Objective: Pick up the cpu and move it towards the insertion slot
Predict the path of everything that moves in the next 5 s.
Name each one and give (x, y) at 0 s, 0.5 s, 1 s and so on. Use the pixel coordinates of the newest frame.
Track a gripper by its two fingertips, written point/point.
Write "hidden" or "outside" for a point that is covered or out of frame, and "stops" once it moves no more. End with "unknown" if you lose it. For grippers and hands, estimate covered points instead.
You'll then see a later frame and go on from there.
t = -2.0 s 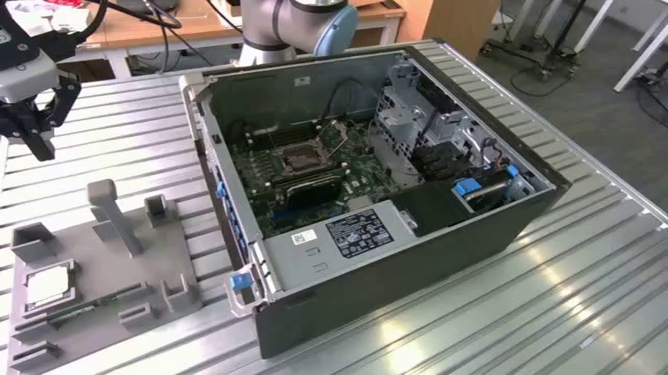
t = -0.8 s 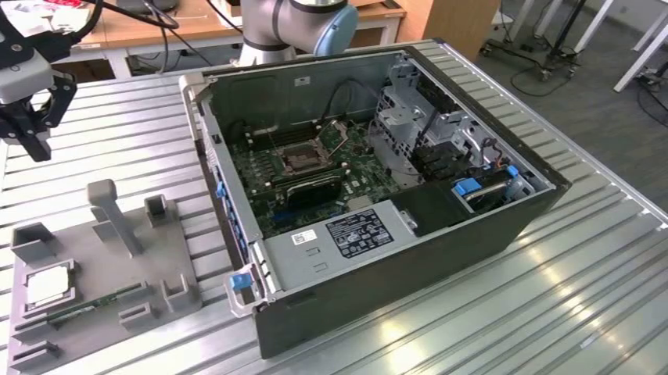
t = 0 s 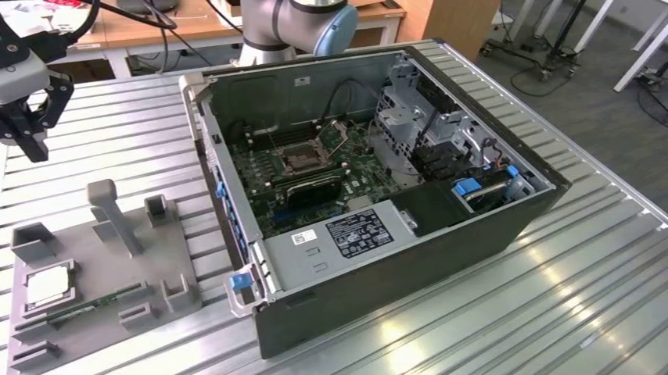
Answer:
gripper: (110, 210)/(109, 210) (107, 211)/(107, 211) (106, 211)/(105, 211) (103, 212)/(102, 212) (102, 212)/(101, 213) (101, 213)/(101, 213) stops

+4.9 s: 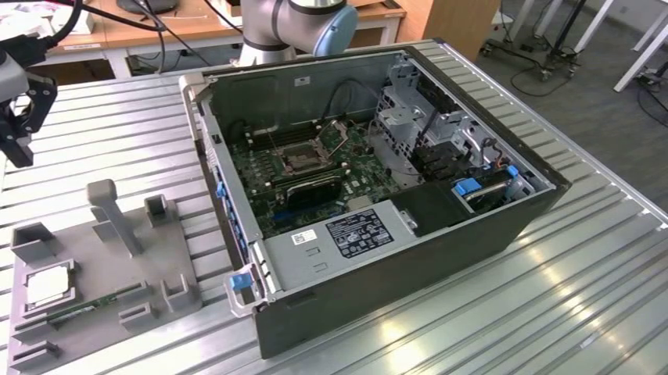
gripper: (97, 215)/(97, 216) (97, 217)/(97, 217) (97, 217)/(97, 218) (98, 218)/(97, 218) (98, 219)/(98, 219) (99, 220)/(98, 220) (99, 221)/(99, 221) (101, 223)/(100, 223) (101, 223)/(101, 224) stops

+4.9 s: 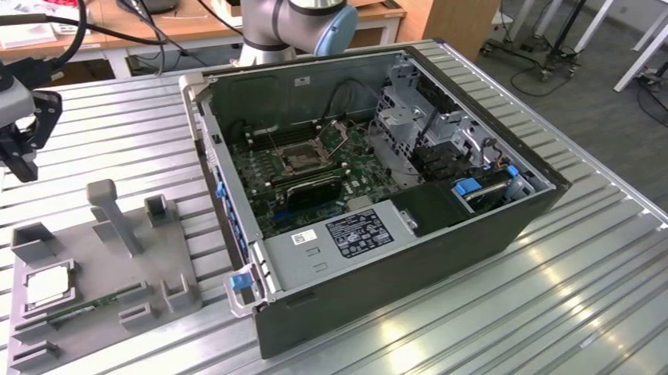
gripper: (100, 228)/(100, 228) (100, 231)/(100, 231) (101, 234)/(100, 234) (102, 237)/(101, 237) (102, 240)/(102, 240) (102, 243)/(102, 244) (101, 246)/(100, 247) (99, 250)/(99, 250) (99, 253)/(98, 253) stops

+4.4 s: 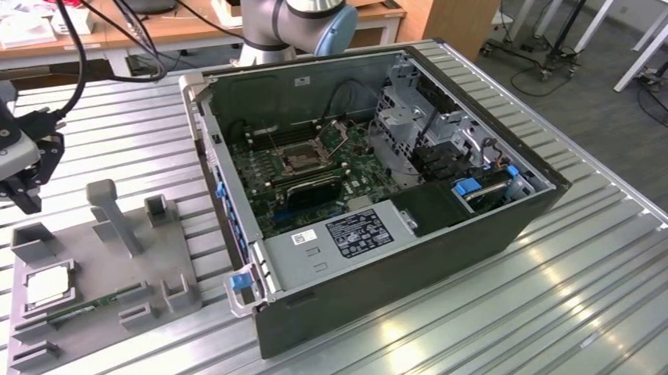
gripper: (99, 255)/(98, 255) (99, 258)/(99, 258) (99, 258)/(98, 258) (97, 260)/(96, 260) (94, 261)/(94, 261) (93, 262)/(93, 262) (93, 262)/(93, 263) (94, 263)/(93, 263) (94, 263)/(94, 264) (93, 265)/(92, 265) (90, 267)/(89, 267)

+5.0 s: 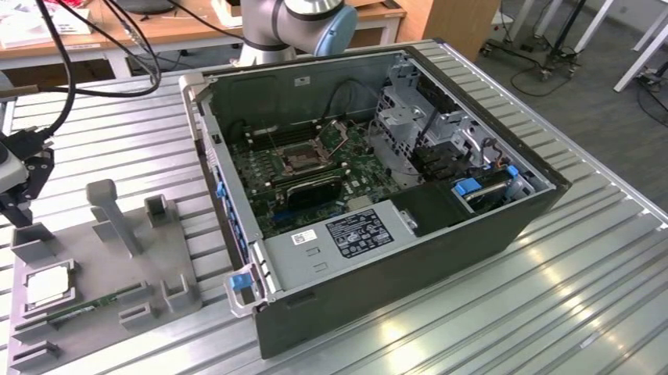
gripper: (90, 267)/(89, 267) (86, 269)/(86, 270) (86, 271)/(86, 272) (87, 274)/(86, 275) (88, 278)/(87, 278) (88, 281)/(87, 281) (87, 283)/(87, 283) (86, 285)/(85, 285) stops

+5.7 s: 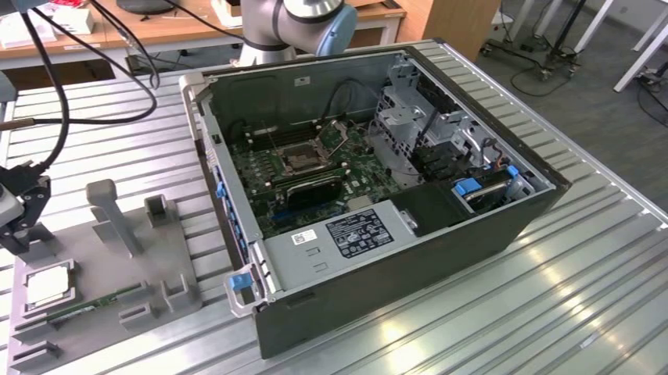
gripper: (87, 292)/(86, 293) (87, 293)/(87, 293) (87, 294)/(87, 294) (88, 295)/(87, 296) (88, 300)/(88, 300) (90, 305)/(89, 305) stops

